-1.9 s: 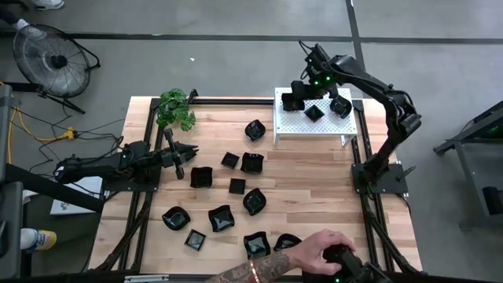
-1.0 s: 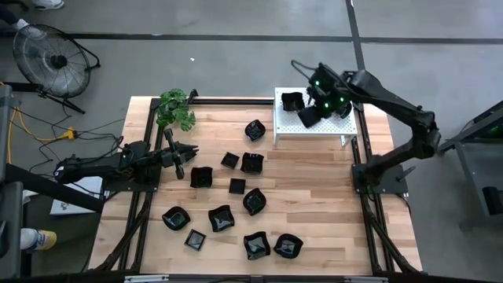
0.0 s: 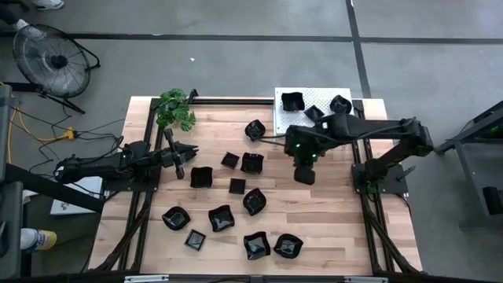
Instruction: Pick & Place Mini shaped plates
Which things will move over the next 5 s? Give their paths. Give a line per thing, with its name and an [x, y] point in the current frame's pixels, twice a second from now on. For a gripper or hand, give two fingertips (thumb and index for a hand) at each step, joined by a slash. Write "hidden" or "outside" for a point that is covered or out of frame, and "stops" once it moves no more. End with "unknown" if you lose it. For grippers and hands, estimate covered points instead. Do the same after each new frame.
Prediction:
robot's right gripper: [293, 167]/[294, 163] [266, 177]/[266, 173] [255, 179]/[255, 175] [249, 176]/[249, 168] [250, 177]/[250, 166] [249, 179]/[249, 168] [251, 177]/[251, 168] [251, 177]/[252, 171] [251, 174]/[251, 171] [249, 171]/[249, 171] [247, 164]/[247, 164]

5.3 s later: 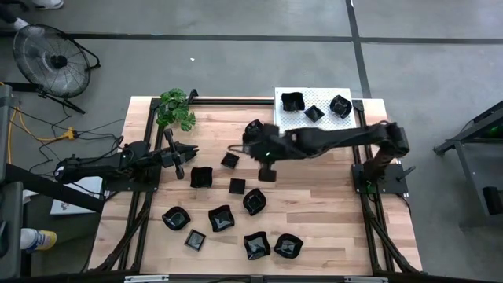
black wavy square plate: [254, 143] [281, 116] [292, 103] stops
robot's right gripper: [255, 153]/[255, 153] [287, 128]/[287, 128] [301, 110]/[301, 110] [296, 103]/[296, 103] [295, 104]/[295, 104] [294, 104]/[294, 104] [294, 106]/[294, 106] [295, 108]/[295, 105] [293, 112]/[294, 105] [300, 132]/[301, 124] [305, 168]/[303, 160]

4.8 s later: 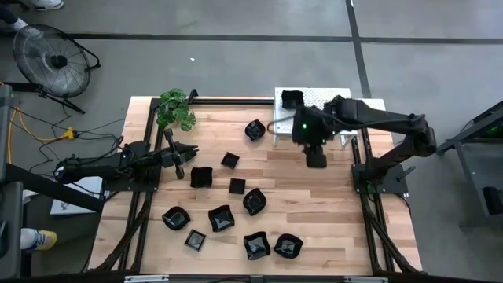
robot's right gripper: [303, 153]/[302, 145] [308, 187]/[305, 179] [301, 222]/[299, 214] [295, 235]/[294, 228] [294, 243]/[293, 236] [293, 242]/[293, 235] [292, 243]/[292, 236] [291, 243]/[292, 236] [290, 243]/[291, 237] [289, 242]/[291, 237] [288, 238]/[288, 238]

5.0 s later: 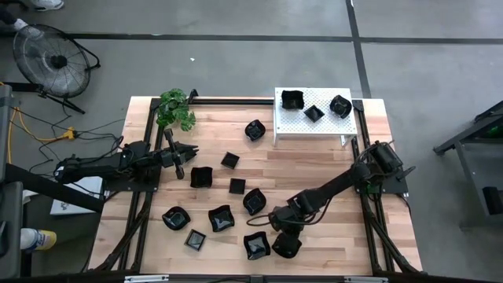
black rounded plate: [286, 245] [290, 238] [295, 226] [305, 195] [311, 164] [320, 134] [332, 114] [341, 106] stops
robot's right gripper: [288, 238]/[288, 238] [289, 236]/[289, 236] [300, 216]/[300, 216] [313, 186]/[313, 186] [320, 155]/[320, 155] [327, 132]/[327, 132] [340, 115]/[340, 115] [354, 110]/[354, 110] [353, 106]/[353, 106] stops

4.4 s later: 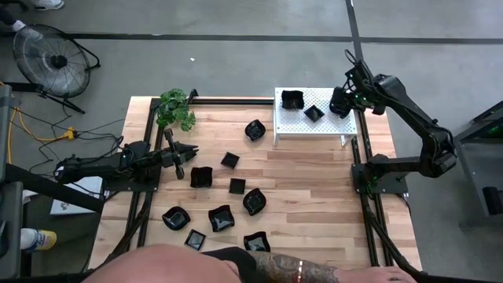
robot's right gripper: [349, 105]/[349, 105] [349, 106]/[350, 106] [348, 105]/[350, 106] [340, 109]/[344, 110] [330, 128]/[333, 127] [323, 160]/[325, 157] [304, 186]/[306, 184] [282, 226]/[285, 224] [266, 236]/[272, 234] [262, 241]/[268, 238] [262, 241]/[267, 239]

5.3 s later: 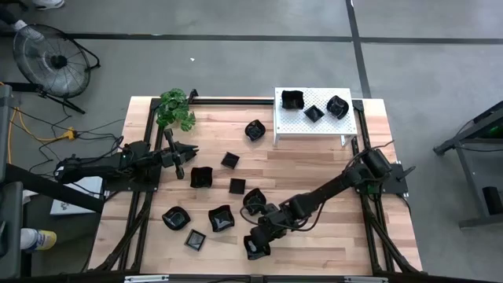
black wavy square plate: [257, 245] [258, 248] [257, 243] [259, 220] [275, 174] [286, 137] [288, 111] [291, 91] [293, 86] [293, 95] [293, 98]
tattooed human hand: outside outside outside outside outside outside outside outside [366, 273]/[379, 258] [354, 252]/[368, 243] [349, 249]/[363, 240]
robot's right gripper: [263, 241]/[266, 240] [264, 241]/[265, 241] [263, 239]/[263, 239] [266, 213]/[266, 213] [282, 166]/[282, 166] [295, 127]/[295, 127] [296, 106]/[296, 106] [302, 86]/[302, 86] [299, 81]/[299, 81] [302, 93]/[302, 93] [300, 95]/[300, 95]

